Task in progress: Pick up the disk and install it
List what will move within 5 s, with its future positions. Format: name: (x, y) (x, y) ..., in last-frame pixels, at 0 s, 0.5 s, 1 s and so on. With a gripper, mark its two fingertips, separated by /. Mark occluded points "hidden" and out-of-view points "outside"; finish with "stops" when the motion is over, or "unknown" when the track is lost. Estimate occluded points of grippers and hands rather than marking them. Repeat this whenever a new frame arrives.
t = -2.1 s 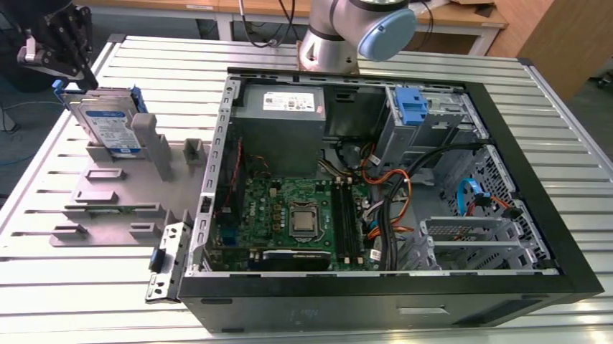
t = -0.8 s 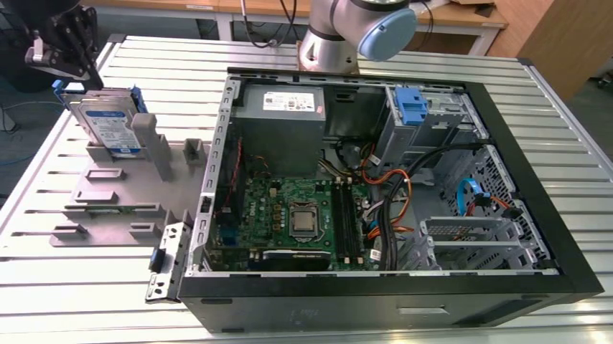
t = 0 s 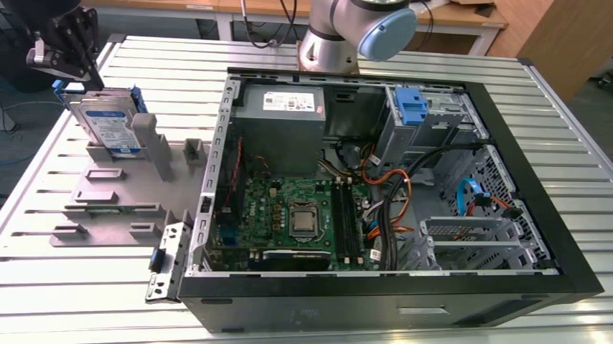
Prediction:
black robot gripper: (96, 92)/(101, 87) (96, 92)/(101, 87) (95, 93)/(101, 86) (92, 96)/(101, 82) (91, 98)/(102, 81) (90, 100)/(104, 80) (90, 102)/(105, 79) (91, 105)/(106, 81) (93, 109)/(107, 87) (95, 114)/(108, 92) (96, 116)/(109, 94)

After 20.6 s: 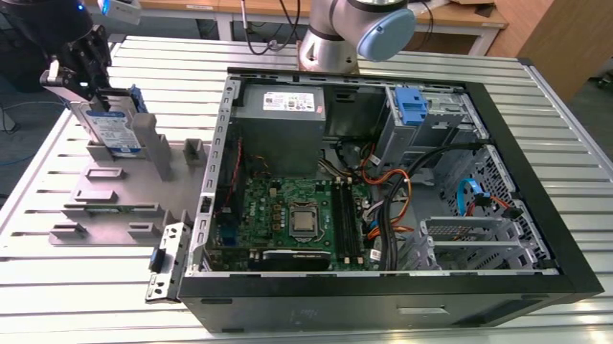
hard disk in blue caddy: (111, 122) (111, 121) (110, 120) (110, 119) (110, 119) (110, 119) (109, 118) (109, 117) (108, 115) (105, 109) (102, 102)
black robot gripper: (102, 111)/(106, 101) (102, 110)/(105, 100) (101, 108)/(105, 99) (101, 108)/(104, 98) (101, 108)/(104, 98) (100, 107)/(104, 98) (99, 107)/(103, 97) (98, 106)/(103, 96) (97, 104)/(102, 94) (93, 96)/(97, 87) (88, 88)/(93, 78)

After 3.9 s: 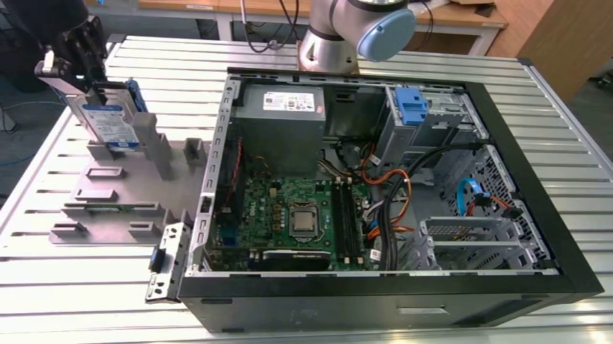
hard disk in blue caddy: (108, 117) (106, 110) (103, 103) (98, 95) (94, 86) (90, 77) (85, 69) (84, 66) (84, 66) (79, 57) (74, 49)
black robot gripper: (98, 105)/(102, 96) (93, 98)/(98, 88) (89, 90)/(94, 80) (83, 79)/(88, 69) (77, 69)/(82, 59) (71, 58)/(77, 48) (64, 48)/(71, 37) (63, 45)/(70, 34) (63, 45)/(70, 34) (57, 35)/(64, 25) (52, 26)/(58, 15)

